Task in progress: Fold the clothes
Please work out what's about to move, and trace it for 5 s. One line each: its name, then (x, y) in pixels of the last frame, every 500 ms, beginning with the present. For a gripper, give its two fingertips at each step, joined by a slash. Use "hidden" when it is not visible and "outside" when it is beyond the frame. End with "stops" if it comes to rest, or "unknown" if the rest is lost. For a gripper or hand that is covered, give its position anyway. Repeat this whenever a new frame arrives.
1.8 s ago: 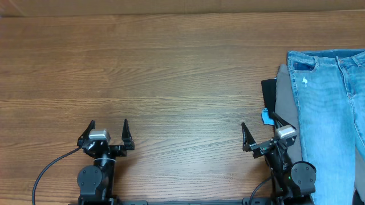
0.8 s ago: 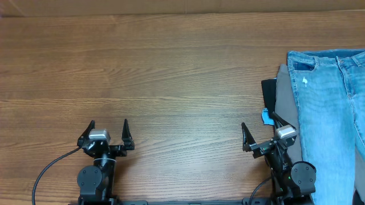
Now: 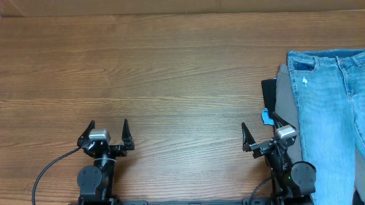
robot's left gripper: (94, 121)/(125, 120) (94, 121)/(125, 120) (94, 121)/(125, 120) (94, 121)/(125, 120) (94, 121)/(125, 120) (94, 121)/(125, 120) (94, 121)/(125, 120) (94, 121)/(125, 120) (94, 121)/(125, 120) (93, 120)/(123, 118) (94, 112)/(128, 116)

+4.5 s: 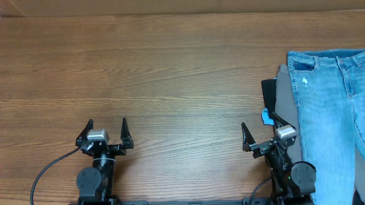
blue jeans: (332, 117) (332, 117) (332, 117) (332, 117) (332, 117) (333, 117) (299, 108) (244, 113) (201, 127) (206, 128) (206, 128)
robot's left gripper: (93, 120)/(123, 118) (94, 112)/(128, 116) (76, 70)/(115, 71) (88, 68)/(124, 68) (89, 69)/(124, 69) (89, 69)/(124, 70) (90, 71)/(124, 71) (46, 51)/(93, 49) (80, 52)/(115, 52) (132, 46)/(155, 51) (144, 54)/(155, 56)
robot's right gripper: (243, 123)/(272, 113) (245, 121)/(273, 111) (250, 97)/(280, 94) (273, 57)/(301, 68) (297, 81)/(312, 92) (299, 90)/(300, 91) (317, 35)/(317, 35) (144, 105)/(164, 88) (219, 41)/(249, 41) (240, 53)/(270, 55) (241, 65)/(272, 67)

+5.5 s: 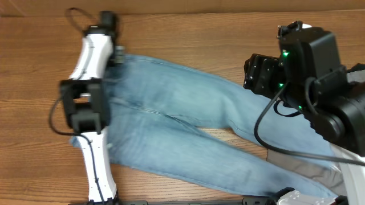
blue jeans: (180, 122) (116, 117) (116, 117) (116, 117) (118, 116) (123, 115) stops
robot's left gripper: (105, 64)/(105, 64) outside/(3, 72) outside/(8, 47) (8, 63)/(29, 49) (12, 74)/(34, 62) (7, 85)/(31, 71) outside/(4, 86) outside/(4, 134) (22, 177)/(26, 162) (24, 173)/(26, 167) (25, 169)/(25, 168)
robot's right gripper: (246, 66)/(274, 70) (231, 63)/(258, 69) (242, 65)/(261, 71) (241, 67)/(257, 71) (239, 66)/(242, 67) (258, 41)/(266, 45) (276, 20)/(293, 27) (255, 49)/(274, 55) (240, 90)/(256, 98) (251, 119)/(264, 129) (251, 129)/(259, 135)

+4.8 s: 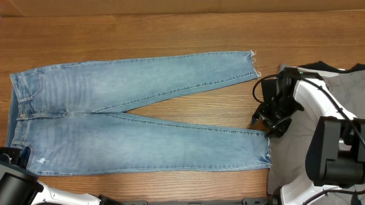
blue jeans: (123, 115) (123, 114) (121, 107) (121, 107) (121, 107) (125, 107) (131, 108) (130, 106) (118, 109) (115, 110) (114, 110)
robot's left gripper: (24, 169)/(25, 169) (25, 169)/(25, 167) (24, 161)/(25, 159) (25, 159)/(25, 158) (25, 164)/(28, 151) (31, 162)/(31, 162) outside outside outside outside/(4, 122) (1, 133)/(9, 122)
robot's right gripper: (251, 126)/(265, 136) (246, 123)/(249, 126) (245, 100)/(253, 108) (253, 129)/(263, 137) (256, 135)/(257, 136) (264, 124)/(264, 124) (280, 116)/(280, 116) (279, 75)/(279, 75) (247, 58)/(247, 58) (224, 34)/(234, 49) (225, 61)/(243, 74)

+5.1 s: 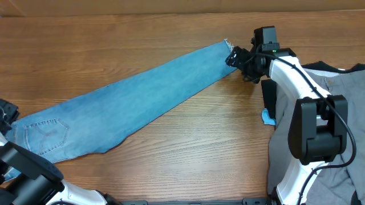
blue jeans: (114, 110) (114, 110) (115, 110) (117, 110) (124, 107) (158, 97) (190, 89) (190, 91) (183, 94) stops
robot's left gripper: (8, 129)/(14, 120) (42, 108)/(50, 101) (51, 110)/(58, 103) (51, 110)/(59, 104) (52, 111)/(59, 105) (50, 110)/(57, 105) (12, 78)/(28, 66) (11, 73)/(28, 60) (12, 75)/(31, 60) (50, 82)/(71, 69) (108, 98)/(127, 93)
robot's right gripper: (228, 60)/(246, 71) (227, 60)/(240, 66) (233, 62)/(234, 63) (240, 58)/(250, 64) (233, 63)/(238, 65) (254, 59)/(254, 59) (289, 19)/(289, 19) (169, 69)/(169, 69) (130, 102)/(142, 97) (199, 64)/(212, 66) (216, 72)/(229, 77)

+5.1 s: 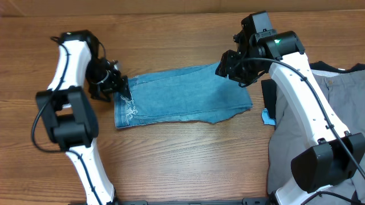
blue jeans: (184, 95) (183, 95) (152, 83) (153, 67) (131, 65) (121, 66) (117, 67) (119, 68) (130, 75) (136, 82) (140, 87)
robot's left gripper: (112, 102)/(130, 98) (125, 107)/(125, 107) (95, 84)/(96, 84) (126, 60)/(126, 60) (88, 65)/(88, 65) (77, 70)/(77, 70) (78, 73)/(79, 73) (78, 75)/(79, 74) (81, 78)/(81, 78) (85, 76)/(86, 76) (94, 71)/(95, 71)
robot's right gripper: (217, 74)/(230, 77) (219, 76)/(233, 79) (220, 77)/(234, 80) (214, 87)/(226, 90) (198, 77)/(209, 79) (173, 66)/(186, 65) (167, 65)/(181, 67) (167, 69)/(171, 70) (195, 82)/(195, 82) (217, 98)/(231, 101) (170, 70)/(170, 70)

